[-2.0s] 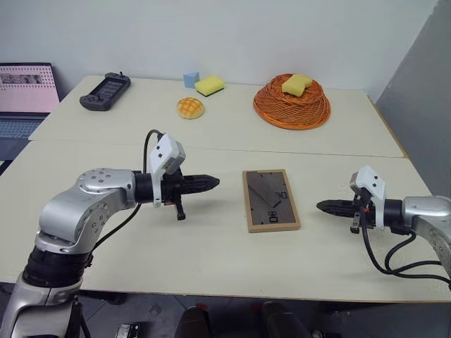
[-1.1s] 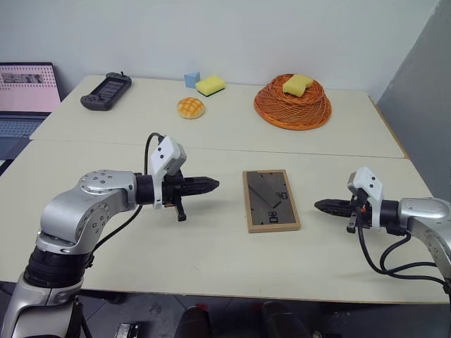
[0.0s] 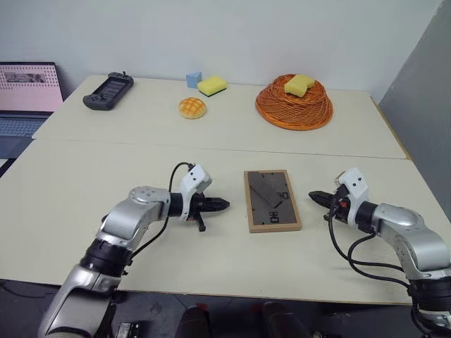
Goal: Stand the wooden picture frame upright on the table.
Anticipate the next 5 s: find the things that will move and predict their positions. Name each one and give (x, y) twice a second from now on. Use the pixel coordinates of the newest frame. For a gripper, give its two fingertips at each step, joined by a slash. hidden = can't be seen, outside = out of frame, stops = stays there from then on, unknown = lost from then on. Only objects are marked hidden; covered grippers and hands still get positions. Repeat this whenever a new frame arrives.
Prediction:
wooden picture frame: (271, 201) (271, 201) (271, 201) (271, 201) (273, 201) (276, 201) (276, 201) (260, 198) (254, 195) (254, 194) (257, 193)
left gripper: (230, 204)/(229, 204) (233, 193)/(230, 194) (239, 211)/(235, 212) (244, 198)/(231, 208) (248, 192)/(233, 204) (260, 199)/(243, 212) (265, 208)/(247, 220) (264, 204)/(246, 217) (263, 200)/(247, 213) (261, 195)/(248, 208) (259, 204)/(252, 208)
right gripper: (309, 194)/(309, 194) (310, 204)/(310, 204) (305, 206)/(306, 205) (305, 208)/(305, 207) (304, 206)/(305, 205) (301, 199)/(302, 198) (302, 200)/(302, 199) (282, 204)/(283, 202) (280, 203)/(281, 202) (288, 206)/(289, 205) (288, 206)/(289, 205)

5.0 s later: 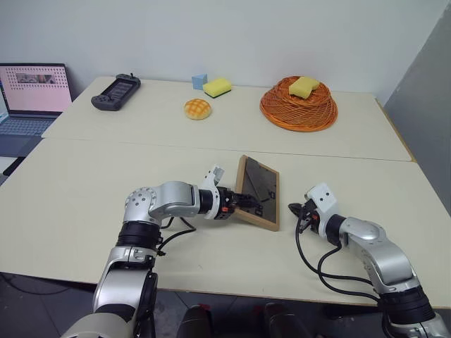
wooden picture frame: (257, 193) (252, 190) (252, 159) (259, 131) (256, 131) (254, 131) (255, 130) (256, 130) (255, 129) (255, 129) (253, 134)
left gripper: (259, 204)/(252, 208) (253, 200)/(247, 204) (248, 177)/(242, 178) (248, 160)/(243, 156) (245, 160)/(241, 156) (243, 159)/(239, 156) (244, 158)/(240, 155) (245, 157)/(240, 154) (246, 157)/(241, 154) (245, 157)/(241, 154) (244, 159)/(239, 158)
right gripper: (288, 206)/(289, 205) (289, 206)/(289, 205) (291, 169)/(295, 165) (292, 124)/(301, 114) (281, 126)/(290, 117) (275, 131)/(284, 122) (266, 136)/(276, 127) (256, 140)/(267, 132) (258, 142)/(269, 135) (275, 149)/(285, 141) (302, 154)/(312, 142)

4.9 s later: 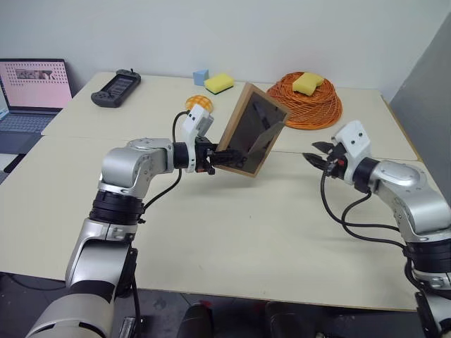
wooden picture frame: (253, 130) (252, 151) (258, 165) (258, 170) (259, 169) (258, 169) (256, 173) (255, 164) (244, 130) (256, 147) (257, 158)
left gripper: (243, 156)/(239, 154) (245, 172)/(241, 174) (253, 182)/(247, 185) (253, 185)/(248, 189) (255, 184)/(248, 188) (255, 181)/(245, 189) (255, 177)/(239, 182) (223, 162)/(210, 153) (218, 166)/(204, 151) (216, 171)/(202, 154) (211, 185)/(198, 168)
right gripper: (302, 154)/(311, 144) (303, 157)/(316, 133) (287, 158)/(296, 132) (283, 157)/(288, 134) (285, 149)/(287, 140) (284, 150)/(286, 141) (281, 153)/(283, 144) (278, 155)/(283, 142) (253, 158)/(260, 146) (250, 182)/(259, 174) (250, 193)/(257, 187)

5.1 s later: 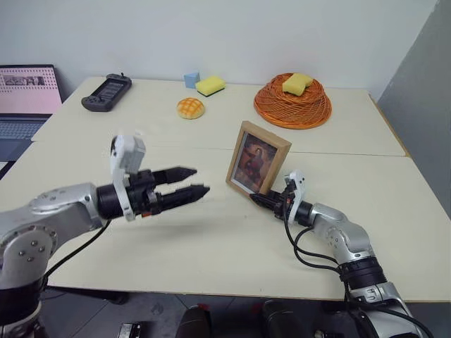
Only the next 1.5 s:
wooden picture frame: (257, 161) (244, 178) (235, 179) (235, 177)
left gripper: (210, 188)/(197, 171) (206, 187)/(193, 168) (205, 179)/(191, 161) (204, 172)/(190, 154)
right gripper: (249, 195)/(256, 189) (242, 213)/(249, 206) (235, 212)/(242, 204) (235, 214)/(242, 201)

